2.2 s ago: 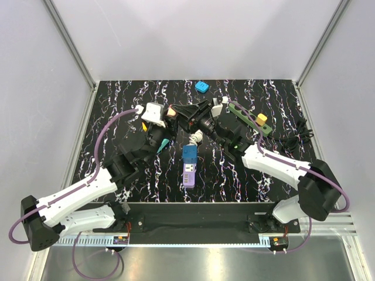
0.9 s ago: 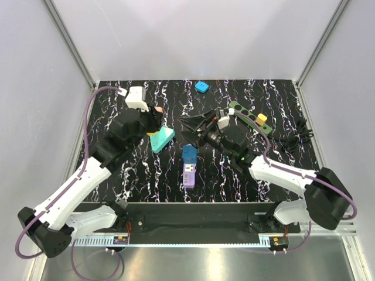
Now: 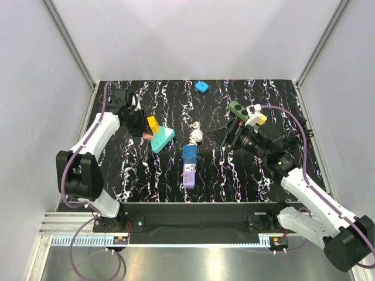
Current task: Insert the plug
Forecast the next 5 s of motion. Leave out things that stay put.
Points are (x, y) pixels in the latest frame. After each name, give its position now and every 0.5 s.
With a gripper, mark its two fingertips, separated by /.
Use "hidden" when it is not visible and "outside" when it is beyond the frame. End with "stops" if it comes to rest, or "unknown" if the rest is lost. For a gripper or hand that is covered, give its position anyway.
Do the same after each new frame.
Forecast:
small pink plug: (147, 136) (151, 139) (152, 140) (151, 140) (150, 140) (149, 140) (151, 142) (152, 142) stops
robot's left gripper: (147, 135)/(152, 133) (151, 140)/(156, 138) (152, 141)/(156, 139) (153, 141)/(157, 139) (150, 140)/(155, 138) (149, 141)/(154, 139) (150, 143)/(155, 142) (152, 143)/(157, 141) stops

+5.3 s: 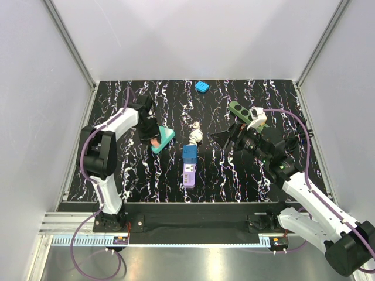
robot's left gripper: (152, 145)/(160, 142) (144, 137)/(162, 133) (135, 141)/(154, 140) (138, 137)/(157, 136) (141, 138)/(159, 138) stops
robot's right gripper: (212, 134)/(225, 133) (213, 126)/(229, 127) (200, 89)/(216, 92) (203, 84)/(215, 88) (205, 84)/(212, 89) (206, 86)/(209, 89) (207, 88)/(207, 88) (205, 93)/(205, 93) (204, 93)/(207, 96) (204, 89)/(206, 91) (204, 91)/(204, 91)

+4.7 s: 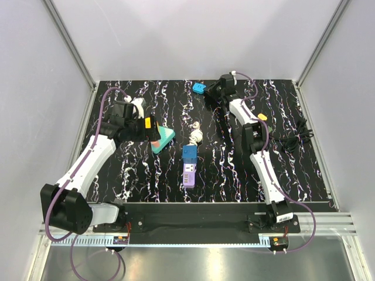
light blue square plug: (199, 88) (197, 90) (197, 90) (197, 89) (196, 89) (193, 90) (193, 90) (193, 90) (194, 90) (200, 91) (213, 93)
robot's left gripper: (142, 137)/(160, 137) (142, 137)/(160, 137) (143, 137)/(161, 137) (143, 137)/(161, 137) (143, 137)/(161, 137) (143, 135)/(161, 134) (162, 72)/(166, 71) (172, 79)/(172, 79) (186, 87)/(186, 87) (193, 91)/(193, 91) (217, 103)/(217, 103)
robot's right gripper: (205, 90)/(205, 91) (203, 92)/(203, 92) (202, 98)/(205, 101) (201, 89)/(205, 93) (202, 91)/(202, 91) (193, 102)/(193, 102) (200, 104)/(201, 104) (208, 102)/(208, 102) (214, 90)/(214, 91) (220, 88)/(221, 88) (234, 84)/(236, 85)

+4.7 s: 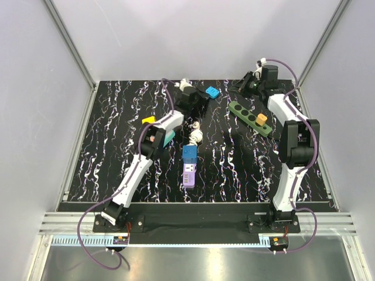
light blue square plug: (212, 93) (213, 93) (213, 93) (209, 94) (206, 97) (211, 108) (216, 118) (220, 125) stops
green power strip with yellow plug: (250, 118) (250, 118) (250, 118) (250, 118) (251, 119) (253, 122) (255, 126) stops
robot's left gripper: (207, 95)/(208, 94) (203, 92)/(204, 92) (197, 83)/(197, 83) (189, 89)/(189, 89) (196, 93)/(196, 93) (203, 102)/(203, 102) (214, 118)/(214, 117) (208, 108)/(216, 109) (210, 114)/(221, 116) (216, 121)/(227, 122) (214, 121)/(225, 121)
robot's right gripper: (229, 89)/(230, 89) (231, 81)/(235, 83) (224, 91)/(225, 92) (215, 90)/(215, 91) (211, 94)/(212, 95) (213, 103)/(215, 104) (219, 107)/(222, 108) (234, 100)/(245, 105) (238, 95)/(255, 101) (240, 97)/(257, 103) (241, 98)/(258, 103)

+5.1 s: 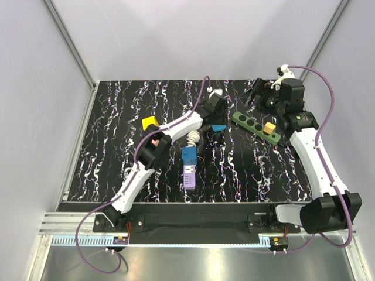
light blue square plug: (219, 126) (216, 136) (217, 136) (223, 134) (223, 134) hidden (223, 133) (223, 133) (223, 133) (224, 133) (222, 130)
robot's left gripper: (213, 122)/(225, 122) (211, 134)/(223, 137) (206, 134)/(219, 138) (210, 137)/(222, 140) (211, 136)/(224, 139) (216, 138)/(229, 140) (212, 138)/(225, 140) (186, 120)/(205, 120) (160, 124)/(174, 121) (161, 124)/(174, 121) (167, 128)/(177, 125)
robot's right gripper: (241, 97)/(258, 103) (241, 99)/(258, 105) (243, 100)/(260, 105) (244, 99)/(262, 104) (243, 102)/(261, 107) (244, 102)/(262, 108) (244, 104)/(262, 110) (225, 123)/(243, 125) (219, 136)/(235, 135) (220, 138)/(232, 136) (221, 136)/(231, 134)

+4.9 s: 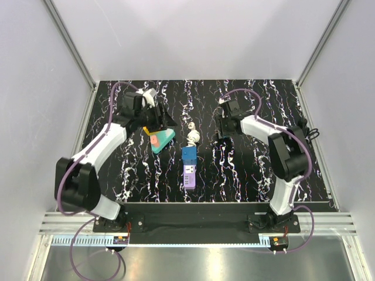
light blue square plug: (224, 132) (212, 113) (208, 120) (210, 129) (206, 129) (203, 128) (203, 128) (213, 124) (231, 114) (253, 112) (254, 112)
robot's left gripper: (167, 128)/(177, 125) (191, 119)/(199, 116) (198, 114)/(206, 111) (205, 118)/(206, 118) (200, 123)/(200, 123) (199, 121)/(199, 122) (199, 120)/(199, 120) (197, 120)/(198, 121) (154, 120)/(170, 123) (141, 137)/(161, 143) (141, 136)/(160, 142)
robot's right gripper: (221, 136)/(231, 134) (211, 122)/(222, 119) (206, 128)/(217, 124) (203, 132)/(217, 127) (200, 134)/(208, 129) (195, 131)/(198, 130) (196, 129)/(198, 128) (201, 128)/(202, 128) (229, 105)/(231, 104) (252, 116)/(254, 114) (252, 118)/(254, 115)

